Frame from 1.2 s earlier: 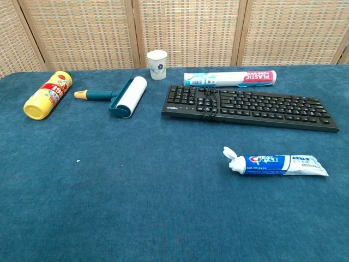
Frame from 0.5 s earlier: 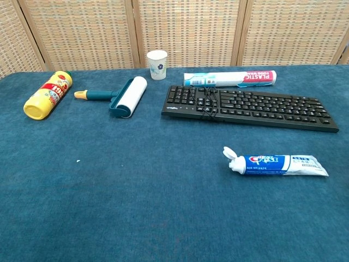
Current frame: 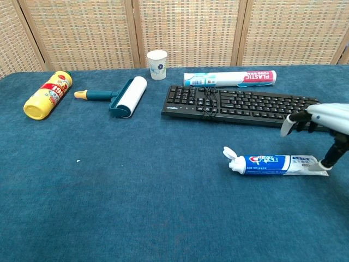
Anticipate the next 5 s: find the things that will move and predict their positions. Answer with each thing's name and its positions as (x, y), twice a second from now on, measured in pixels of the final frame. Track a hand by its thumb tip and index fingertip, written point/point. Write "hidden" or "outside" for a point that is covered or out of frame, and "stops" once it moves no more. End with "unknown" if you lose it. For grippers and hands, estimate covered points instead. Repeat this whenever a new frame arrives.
blue and white Crest toothpaste tube: (277, 165) (277, 165) (277, 165) (274, 161) (260, 142) (226, 109) (203, 103) (184, 93) (167, 87) (157, 88) (155, 85)
left robot hand: outside outside outside outside outside outside (63, 3)/(62, 1) (106, 0)/(105, 1) (137, 0)/(132, 3) (151, 1)/(143, 7) (152, 6)/(144, 14)
right robot hand: (309, 169)/(283, 135) (295, 176)/(274, 150) (287, 173)/(269, 153) (281, 167)/(269, 150) (268, 149)/(256, 131) (233, 116)/(224, 98) (210, 109)/(200, 91) (191, 99)/(181, 82) (174, 94)/(165, 76) (164, 94)/(155, 76) (161, 91)/(152, 73)

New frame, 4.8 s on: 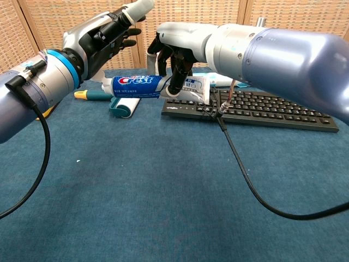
blue and white Crest toothpaste tube: (155, 87) (157, 82) (160, 77) (159, 72) (156, 70) (159, 69) (168, 68) (173, 66) (178, 65) (185, 77) (207, 117)
left robot hand: (152, 3)/(144, 9) (151, 12)/(142, 19) (144, 18)/(136, 24) (137, 12)/(133, 24) (129, 6)/(132, 21) (126, 1)/(132, 21) (133, 0)/(139, 22) (137, 0)/(142, 22) (136, 0)/(143, 21) (110, 0)/(122, 16) (42, 0)/(59, 0)
right robot hand: (161, 94)/(152, 75) (162, 88)/(153, 70) (166, 83)/(158, 65) (164, 77)/(156, 59) (162, 75)/(154, 57) (162, 75)/(152, 56) (160, 74)/(150, 57) (159, 73)/(152, 57) (159, 71)/(157, 55) (170, 76)/(174, 63) (198, 117)/(201, 105)

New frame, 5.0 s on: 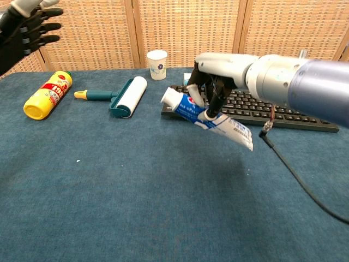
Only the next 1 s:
blue and white Crest toothpaste tube: (207, 117) (194, 153) (196, 156)
left robot hand: (42, 0)/(59, 0) (7, 21)/(19, 7) outside
right robot hand: (198, 117)/(201, 105) (200, 159)/(172, 113) (229, 132)/(195, 71)

